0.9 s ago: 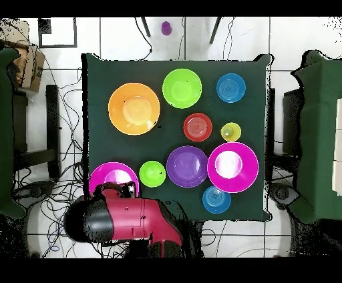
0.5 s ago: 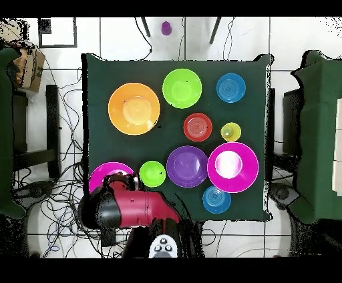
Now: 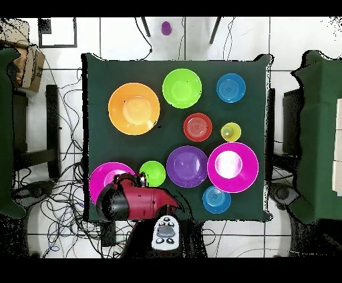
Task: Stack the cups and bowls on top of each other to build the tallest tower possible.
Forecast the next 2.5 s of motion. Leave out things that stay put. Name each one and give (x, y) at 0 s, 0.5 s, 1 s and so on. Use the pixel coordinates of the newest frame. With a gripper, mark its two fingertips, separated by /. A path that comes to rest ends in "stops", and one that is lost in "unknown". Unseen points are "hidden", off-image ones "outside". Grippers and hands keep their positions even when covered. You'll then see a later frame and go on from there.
large magenta bowl: (114, 187) (115, 187) (118, 186) (118, 181) (117, 178) (117, 176)
gripper: (132, 172)/(142, 172) (135, 173)/(145, 173) (136, 168)/(146, 168) (137, 161)/(147, 161) (137, 158)/(147, 158) (133, 154)/(144, 154)

